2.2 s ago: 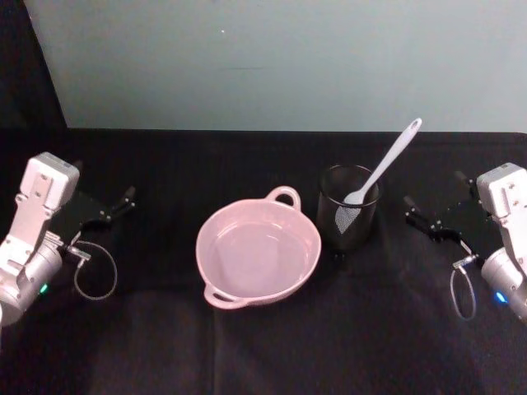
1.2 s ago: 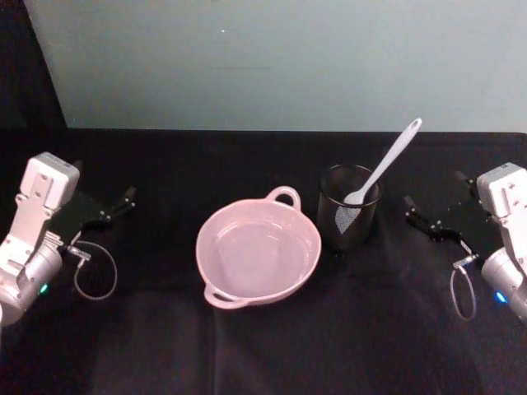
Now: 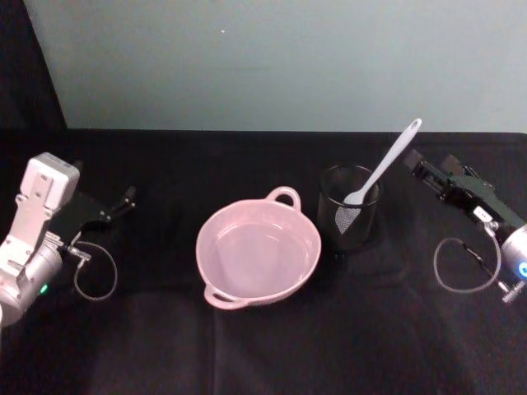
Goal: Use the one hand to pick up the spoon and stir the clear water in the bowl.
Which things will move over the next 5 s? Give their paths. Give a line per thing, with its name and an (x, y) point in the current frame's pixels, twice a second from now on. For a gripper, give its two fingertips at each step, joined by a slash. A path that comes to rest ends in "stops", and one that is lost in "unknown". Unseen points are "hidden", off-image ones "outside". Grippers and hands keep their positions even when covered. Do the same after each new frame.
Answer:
white silicone spatula: (375, 176) (375, 176) (375, 176) (375, 176) (375, 176) (375, 176) (374, 176) (379, 170) (362, 152) (339, 132) (316, 112)
robot's right gripper: (409, 158)/(445, 161) (394, 141)/(428, 148) (382, 137)/(418, 140) (377, 134)/(413, 136) (379, 134)/(412, 136) (387, 135)/(404, 136) (395, 136)/(400, 137) (393, 130)/(399, 129) (398, 85)/(404, 83) (376, 44)/(382, 41) (325, 47)/(330, 44)

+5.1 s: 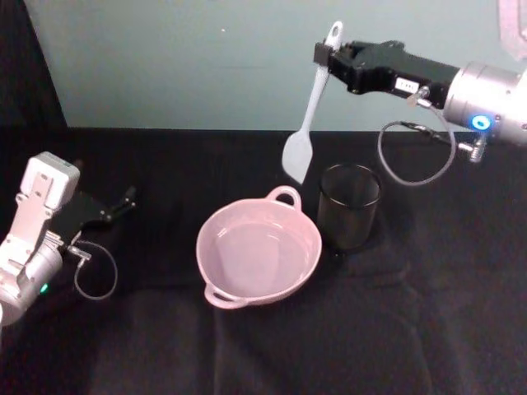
white silicone spatula: (311, 108) (273, 159) (253, 193) (244, 201) (247, 196) (265, 193) (263, 212) (246, 214) (261, 196) (270, 204) (249, 220)
robot's right gripper: (316, 56)/(321, 53) (266, 117)/(270, 113) (247, 152)/(251, 148) (237, 166)/(241, 162) (241, 153)/(245, 149) (265, 153)/(270, 148) (263, 179)/(268, 174) (235, 181)/(239, 176) (252, 155)/(256, 150) (270, 168)/(274, 163) (238, 189)/(242, 184)

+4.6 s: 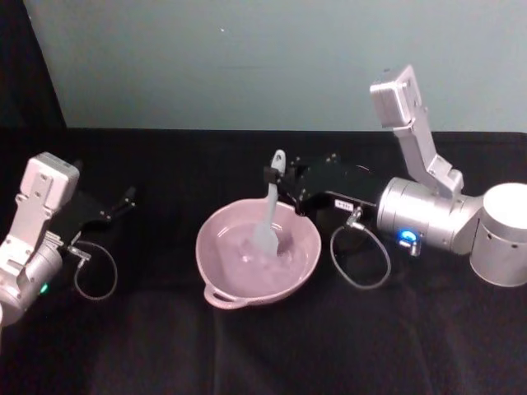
white silicone spatula: (271, 207) (244, 223) (249, 206) (275, 202) (256, 222) (245, 206) (256, 196) (266, 204) (240, 220) (237, 199) (261, 190)
robot's right gripper: (265, 177)/(269, 172) (231, 187)/(235, 182) (233, 163)/(237, 158) (260, 159)/(265, 155) (241, 179)/(245, 174) (227, 167)/(231, 163) (246, 148)/(251, 143) (255, 165)/(260, 160) (228, 179)/(232, 174) (223, 155)/(227, 150) (252, 145)/(257, 140)

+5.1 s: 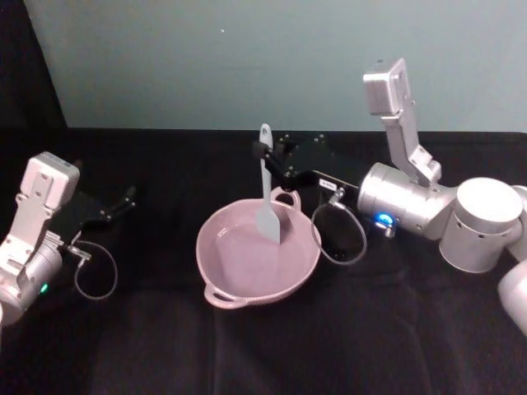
white silicone spatula: (267, 189) (250, 221) (249, 206) (250, 195) (260, 198) (260, 188) (277, 157) (308, 118) (345, 101) (364, 118) (364, 131)
robot's right gripper: (256, 149)/(261, 145) (238, 179)/(242, 174) (213, 170)/(217, 165) (245, 151)/(250, 147) (252, 166)/(257, 161) (255, 149)/(259, 144) (272, 117)/(277, 112) (306, 71)/(312, 66) (349, 53)/(355, 50) (369, 69)/(375, 66) (371, 84)/(377, 82)

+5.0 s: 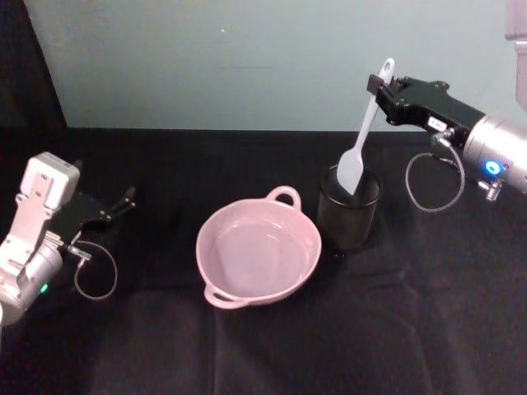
white silicone spatula: (364, 131) (363, 145) (362, 159) (364, 167) (366, 173) (368, 177) (365, 179) (363, 181) (364, 184) stops
robot's right gripper: (371, 84)/(377, 82) (369, 103)/(374, 101) (373, 117)/(378, 116) (378, 122)/(383, 121) (380, 132)/(386, 131) (383, 136)/(388, 135) (384, 137)/(389, 136) (375, 138)/(391, 136) (368, 137)/(400, 133) (378, 130)/(416, 125) (401, 129)/(444, 123)

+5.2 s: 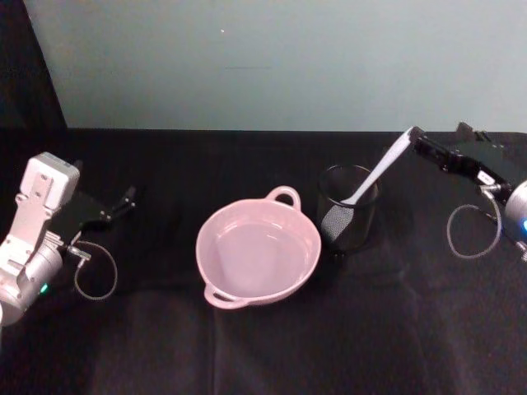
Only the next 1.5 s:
robot's right gripper: (413, 135)/(458, 129) (436, 161)/(485, 154) (432, 181)/(480, 173) (432, 181)/(481, 172)

